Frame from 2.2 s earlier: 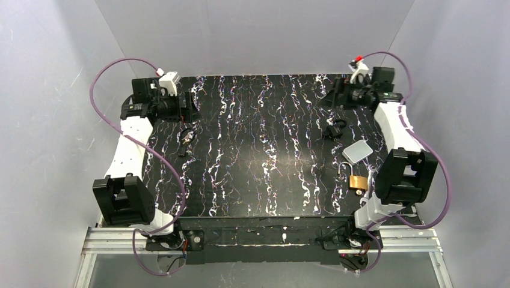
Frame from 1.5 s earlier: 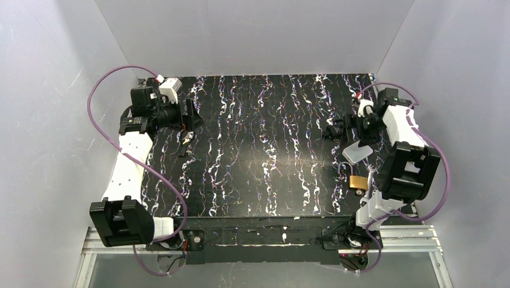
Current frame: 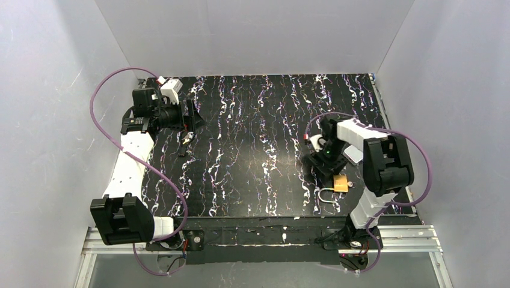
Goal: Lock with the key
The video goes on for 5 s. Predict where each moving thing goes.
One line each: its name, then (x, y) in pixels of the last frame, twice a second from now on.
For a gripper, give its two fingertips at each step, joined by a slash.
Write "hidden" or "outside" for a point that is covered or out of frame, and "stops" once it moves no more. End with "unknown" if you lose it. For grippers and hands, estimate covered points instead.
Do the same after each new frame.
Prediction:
brass padlock: (335, 186) (339, 189) (339, 189) (339, 189) (333, 186) (315, 175) (290, 166) (280, 164) (278, 160) (269, 149) (256, 135)
left gripper: (205, 123)/(202, 119) (206, 123)/(203, 119) (206, 123)/(204, 119) (206, 123)/(204, 119) (207, 121)/(205, 117) (216, 124)/(214, 120) (246, 147)/(245, 143) (265, 164)/(265, 160) (267, 166)/(267, 162) (259, 154)/(258, 150) (247, 138)/(246, 135)
right gripper: (323, 177)/(310, 162) (334, 175)/(318, 164) (345, 182)/(330, 177) (347, 192)/(333, 186) (341, 190)/(328, 184) (323, 178)/(311, 173) (298, 171)/(290, 163) (287, 170)/(282, 161) (282, 167)/(279, 157) (272, 160)/(271, 147) (259, 153)/(260, 136)

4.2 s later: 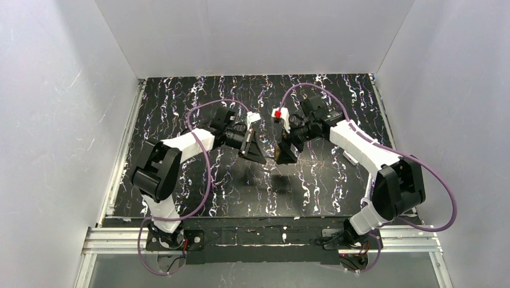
brass padlock: (277, 158) (263, 144) (252, 131) (251, 128) (250, 125) (249, 125) (248, 124) (247, 125) (245, 125) (243, 126) (240, 132)
left gripper: (265, 164)/(265, 160) (254, 148)/(253, 144) (244, 133)/(242, 129) (243, 129)/(242, 126) (241, 125)/(240, 122) (230, 120)/(228, 116) (229, 125)/(229, 122) (232, 128)/(231, 125) (233, 128)/(232, 125) (235, 126)/(234, 123) (240, 126)/(239, 123)
right gripper: (279, 165)/(277, 154) (267, 157)/(266, 143) (255, 150)/(256, 132) (249, 143)/(253, 130) (248, 136)/(253, 129) (246, 137)/(252, 129) (246, 135)/(251, 129) (245, 136)/(250, 129) (243, 137)/(248, 130) (241, 138)/(246, 131) (240, 149)/(242, 139)

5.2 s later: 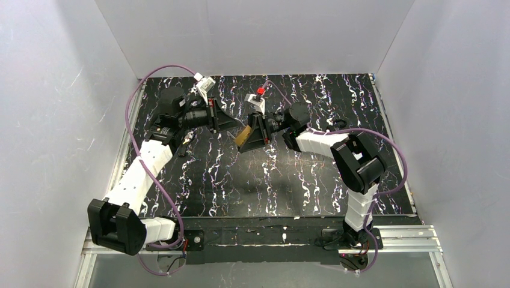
brass padlock: (239, 134) (236, 132) (237, 129) (235, 122) (233, 112) (233, 109) (233, 109) (233, 111) (232, 114) (232, 119) (231, 123)
left gripper: (241, 126)/(240, 123) (234, 126)/(232, 122) (226, 124)/(225, 117) (229, 118)/(227, 113) (229, 110)/(228, 106) (227, 105)/(226, 102) (226, 105)/(225, 102) (224, 110)/(223, 106) (224, 121)/(223, 117) (220, 123)/(219, 120) (217, 126)/(216, 123)
right gripper: (239, 152)/(241, 142) (235, 145)/(238, 137) (233, 128)/(236, 122) (235, 118)/(237, 112) (238, 112)/(237, 104) (230, 119)/(238, 109) (228, 119)/(236, 112) (226, 119)/(232, 114) (226, 122)/(231, 117) (228, 127)/(232, 122) (227, 131)/(232, 126)

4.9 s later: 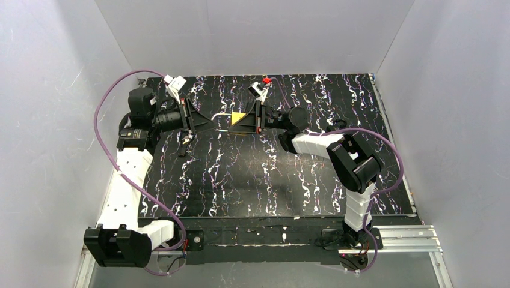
left gripper: (217, 126)/(216, 123) (217, 128)/(217, 124) (219, 130)/(218, 127) (221, 132)/(220, 127) (224, 132)/(222, 125) (227, 131)/(224, 124) (224, 133)/(221, 128) stops

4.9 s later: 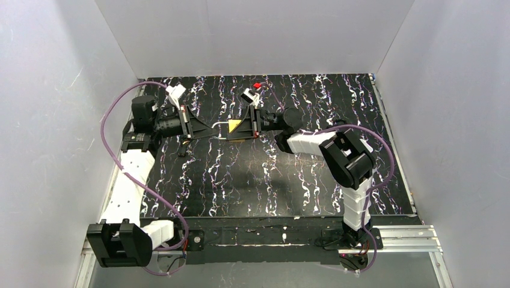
brass padlock: (229, 130) (233, 125) (231, 126) (227, 124) (228, 123) (228, 128) (228, 135) (228, 135) (227, 133) (218, 128) (210, 123)
left gripper: (219, 134)/(218, 130) (224, 129)/(221, 124) (221, 130)/(219, 124) (219, 126)/(217, 123) (225, 128)/(223, 123) (223, 132)/(221, 127) (221, 138)/(218, 133) (221, 138)/(219, 132) (221, 135)/(218, 130) (213, 131)/(211, 126) (206, 126)/(204, 122)
right gripper: (226, 138)/(230, 133) (231, 133)/(236, 127) (227, 134)/(232, 127) (222, 132)/(227, 126) (224, 131)/(229, 125) (234, 132)/(238, 126) (246, 132)/(248, 127) (244, 137)/(246, 133) (247, 138)/(248, 135) (249, 141)/(250, 138) (252, 144)/(253, 141)

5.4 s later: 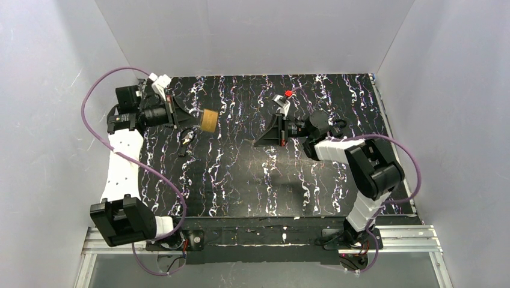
brass padlock: (204, 120) (199, 149) (204, 148) (208, 147) stops
small silver key: (253, 143) (254, 146) (255, 149) (257, 152) (253, 144) (245, 126) (208, 133) hidden hidden hidden hidden
left gripper: (201, 123)/(199, 119) (194, 151)/(197, 149) (199, 148)/(203, 146) (204, 145)/(208, 143) (203, 136)/(206, 134) (199, 118)/(198, 114) (187, 115)/(191, 108) (184, 112)/(190, 105) (184, 111)/(190, 104) (186, 113)/(191, 106) (187, 115)/(193, 108)
right gripper: (253, 146)/(255, 143) (256, 149)/(257, 146) (258, 151)/(259, 148) (259, 154)/(260, 151) (256, 146)/(257, 143) (247, 130)/(249, 127) (211, 136)/(211, 133) (213, 145)/(210, 142) (213, 146)/(209, 143) (228, 135)/(224, 132) (243, 125)/(238, 123)

